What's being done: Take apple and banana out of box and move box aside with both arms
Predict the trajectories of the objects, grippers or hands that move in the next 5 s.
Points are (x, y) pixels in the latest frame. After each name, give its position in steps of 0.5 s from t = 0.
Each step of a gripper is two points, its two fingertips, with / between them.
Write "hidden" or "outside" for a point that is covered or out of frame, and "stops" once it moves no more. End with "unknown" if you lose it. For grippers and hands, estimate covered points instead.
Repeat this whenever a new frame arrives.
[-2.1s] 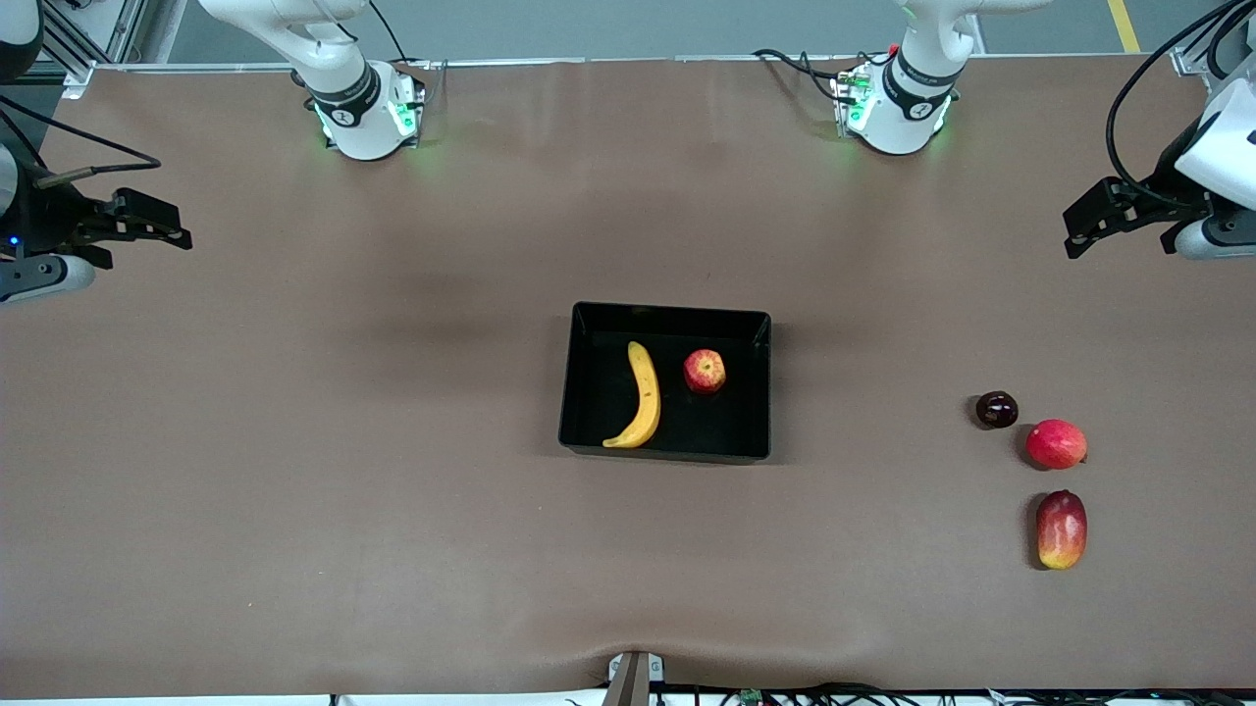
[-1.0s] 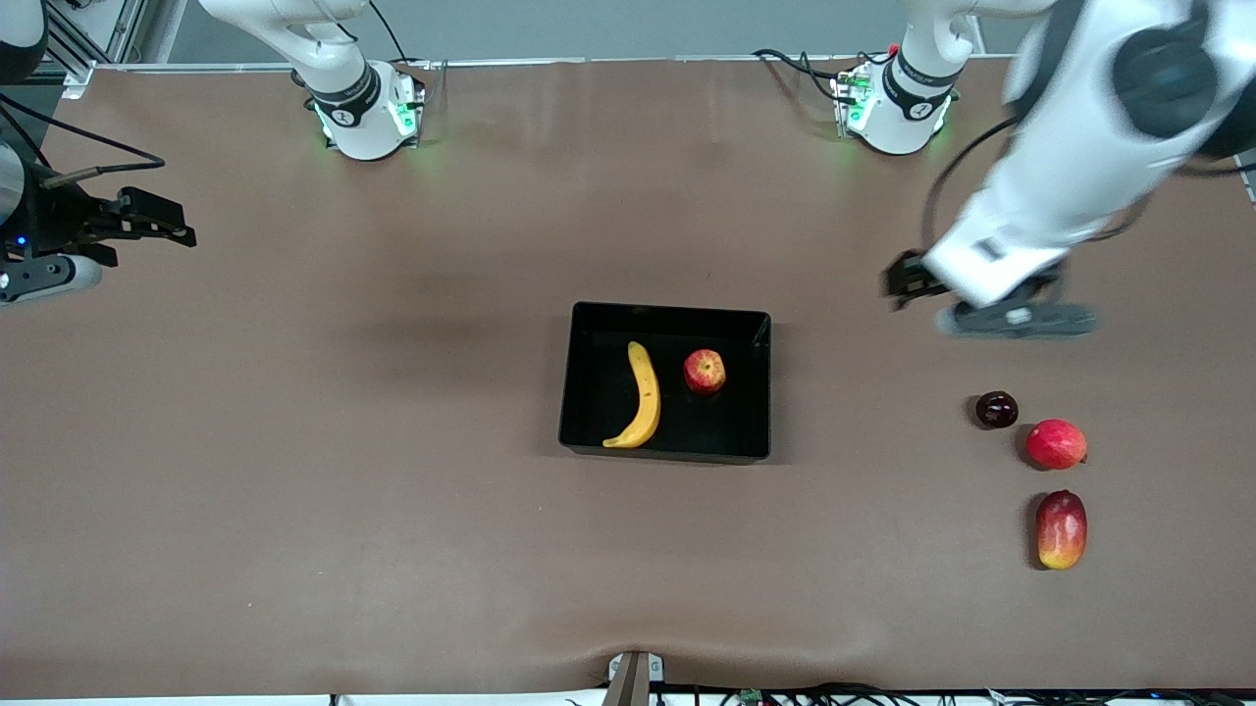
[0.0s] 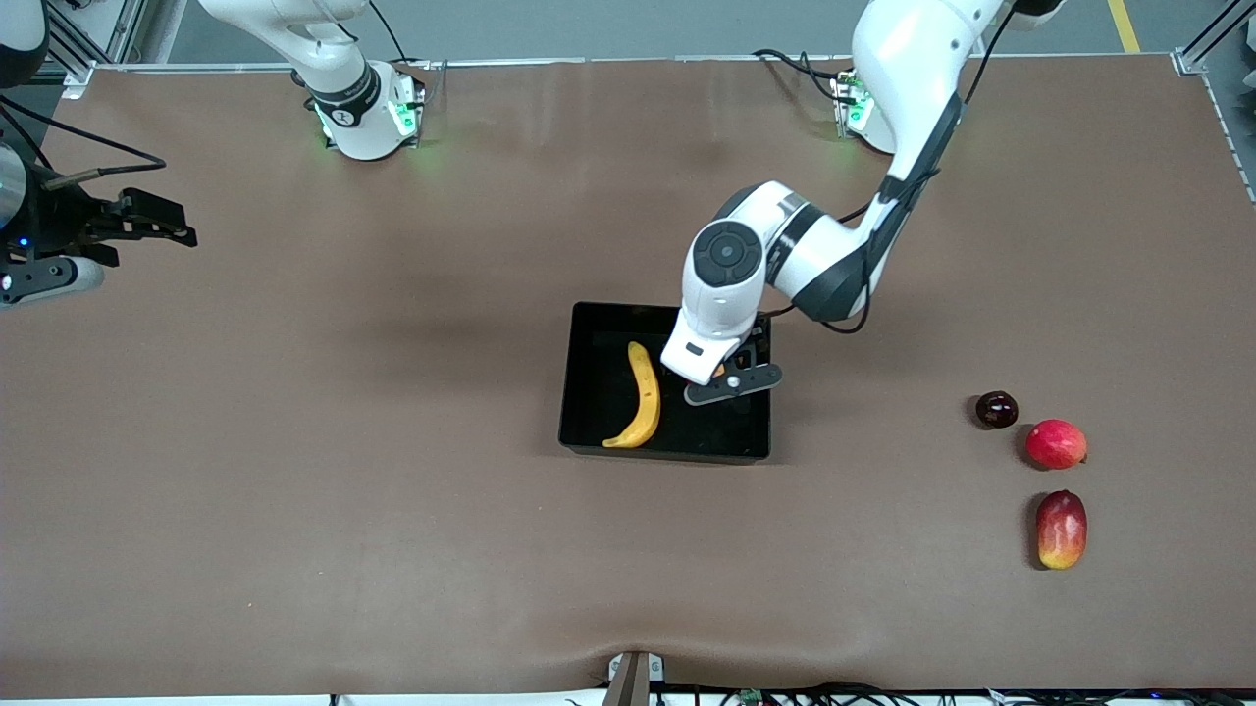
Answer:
red apple: hidden hidden (706, 373) (773, 400) (865, 437) (958, 475) (988, 492) (1002, 504) (1000, 510) stops
robot's left gripper: (684, 372)/(738, 358) (678, 375)/(729, 363) (687, 374)/(721, 367) (700, 379)/(739, 371) (842, 426)/(887, 421) (945, 467)/(988, 467) (984, 493)/(1024, 494) (990, 502)/(1029, 503) (983, 513)/(1039, 514) (956, 512)/(1021, 516) (784, 474)/(845, 469)

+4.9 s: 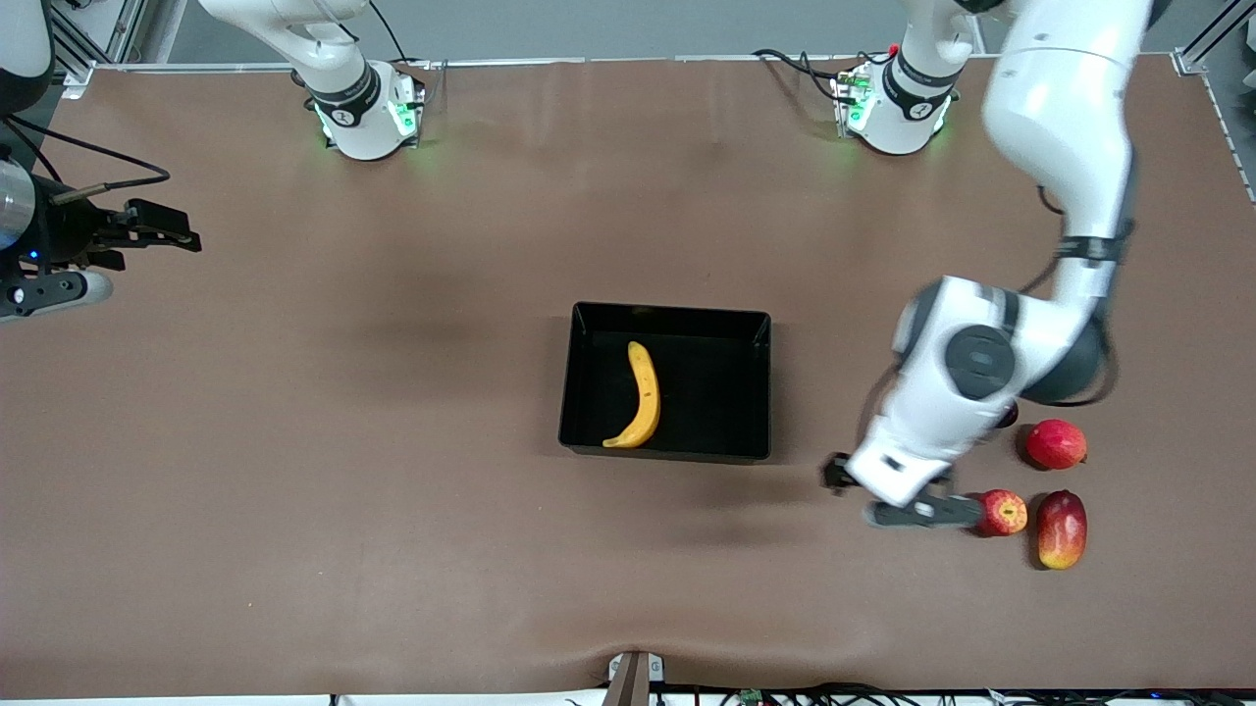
yellow banana: (640, 396) (640, 396) (639, 396) (636, 395) (634, 398) (632, 411) (631, 424) (675, 441) (797, 459) (893, 472) (912, 475)
robot's left gripper: (833, 489)/(895, 486) (688, 434)/(746, 428) (626, 404)/(680, 402) (614, 395)/(665, 395) (606, 390)/(651, 391) (620, 400)/(639, 400) (630, 424)/(650, 424) (664, 438)/(687, 437) (800, 448)/(823, 445) (902, 470)/(924, 467) (932, 482)/(953, 480)
robot's right gripper: (126, 261)/(196, 244) (127, 262)/(197, 245) (126, 263)/(195, 247) (128, 266)/(197, 249) (130, 268)/(199, 251) (136, 274)/(204, 258) (153, 288)/(218, 273) (154, 303)/(213, 294) (242, 308)/(298, 303) (381, 351)/(439, 346) (521, 381)/(575, 382)

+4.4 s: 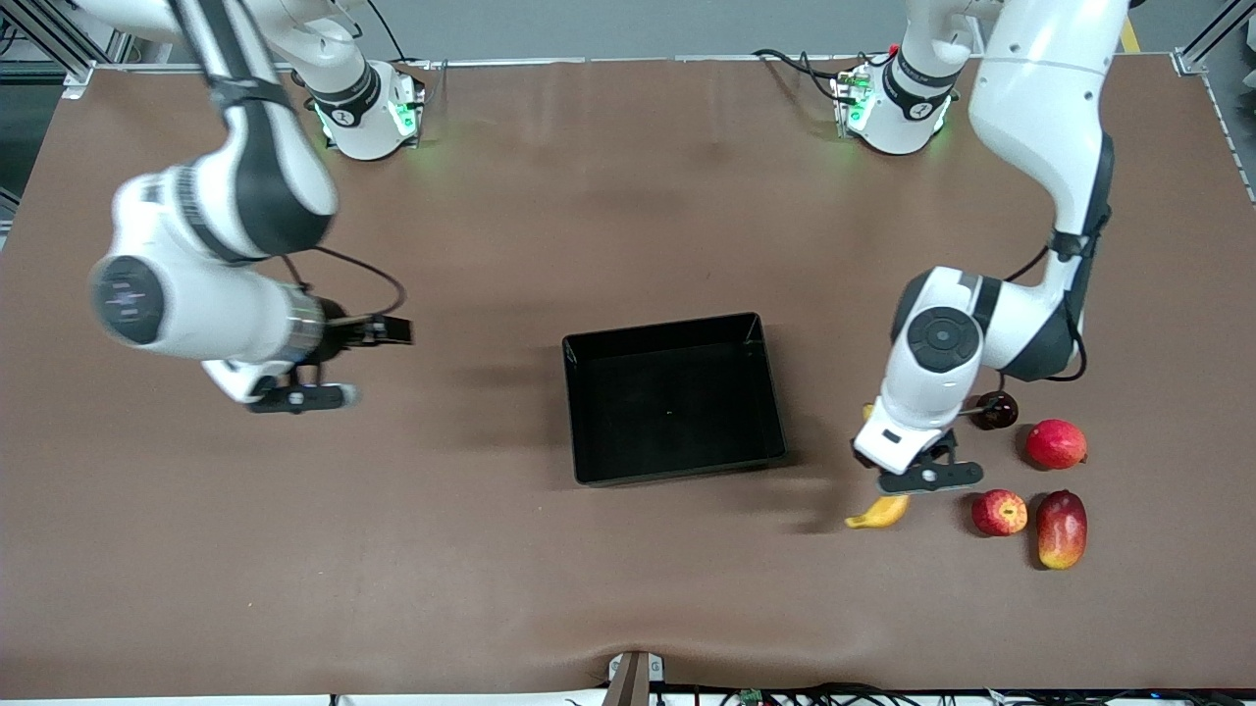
yellow banana: (887, 471) (906, 474) (926, 478) (942, 481) stops
black box: (673, 400) (663, 405) (653, 410) (626, 411) (503, 392) (386, 376) (310, 370) (276, 369) stops
robot's left gripper: (882, 469)/(904, 466) (923, 477)/(944, 475) (939, 483)/(966, 481) (932, 492)/(991, 487) (941, 490)/(1003, 477) (955, 475)/(1019, 455) (986, 444)/(1060, 429) (1011, 390)/(1091, 373) (1025, 307)/(1110, 300) (1037, 247)/(1124, 243) (1032, 240)/(1118, 235)
robot's right gripper: (349, 342)/(407, 337) (484, 376)/(540, 376) (560, 397)/(589, 396) (530, 389)/(533, 390) (379, 369)/(382, 369) (289, 355)/(292, 355) (207, 360)/(210, 360) (183, 360)/(191, 360) (161, 347)/(203, 336) (80, 393)/(136, 351) (51, 400)/(106, 365)

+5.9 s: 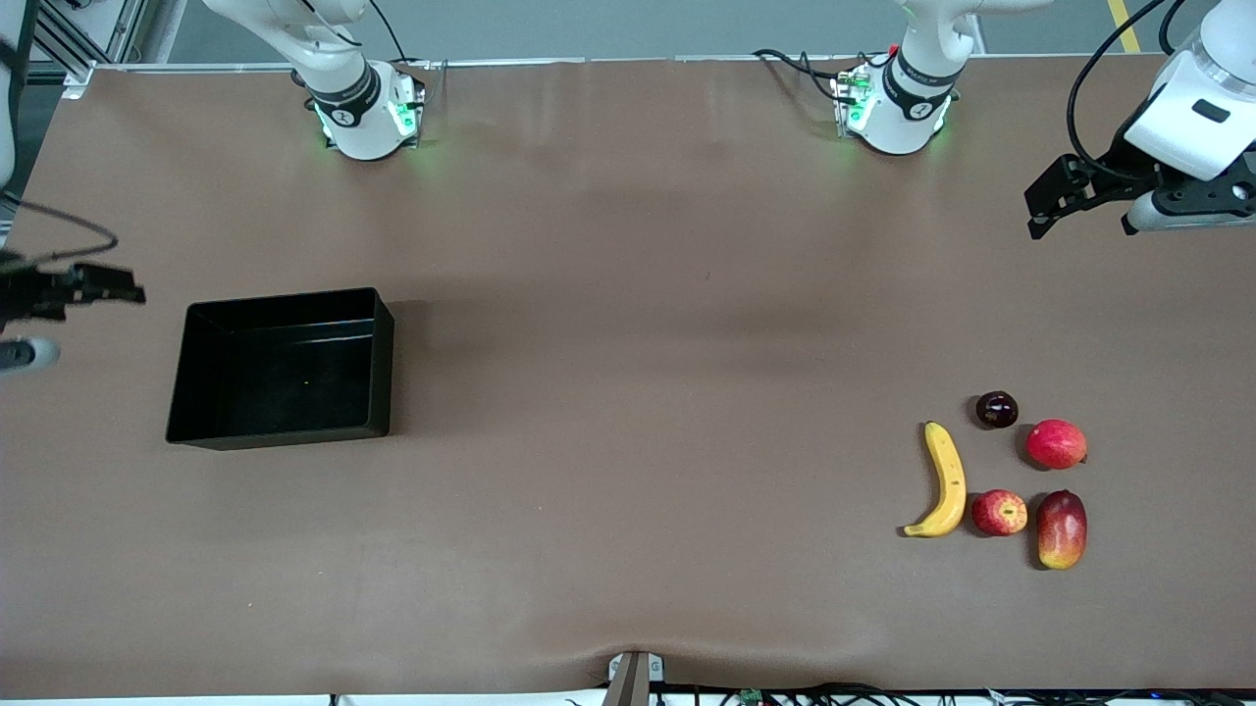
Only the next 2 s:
robot's right gripper: (66, 312)/(140, 295) (59, 239)/(137, 221) stops

